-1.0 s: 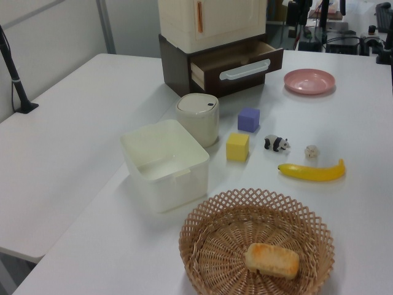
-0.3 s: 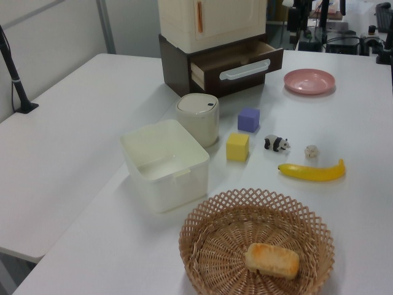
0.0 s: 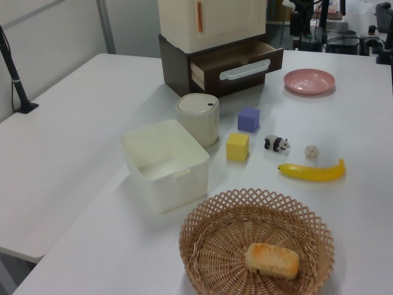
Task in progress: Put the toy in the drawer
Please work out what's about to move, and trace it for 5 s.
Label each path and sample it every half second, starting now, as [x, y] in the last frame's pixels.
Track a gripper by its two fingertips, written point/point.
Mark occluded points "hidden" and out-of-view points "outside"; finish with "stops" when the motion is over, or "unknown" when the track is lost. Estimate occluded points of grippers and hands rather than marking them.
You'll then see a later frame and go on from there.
panda toy: [277, 144] [277, 144] [277, 144] [277, 144] [277, 144] [277, 144] [277, 144] [277, 142] [273, 116] [264, 73] [257, 48]
black robot gripper: [296, 48]/[306, 37] [298, 49]/[308, 38] [297, 50]/[306, 39] [285, 66]/[294, 54] [279, 92]/[287, 80] [273, 127]/[282, 114] [269, 143]/[279, 130] [270, 144]/[276, 135] [267, 117]/[272, 110] [259, 73]/[263, 67] [253, 49]/[257, 43]

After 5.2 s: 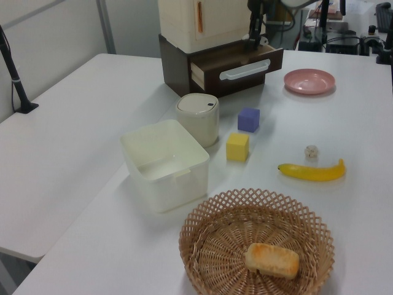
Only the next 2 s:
panda toy: [255, 42] [245, 38] [241, 49] [240, 60] [241, 62]
black robot gripper: [252, 44]/[255, 39] [243, 40]/[247, 35] [242, 46]/[247, 40] [242, 51]/[248, 44] [237, 56]/[242, 51]

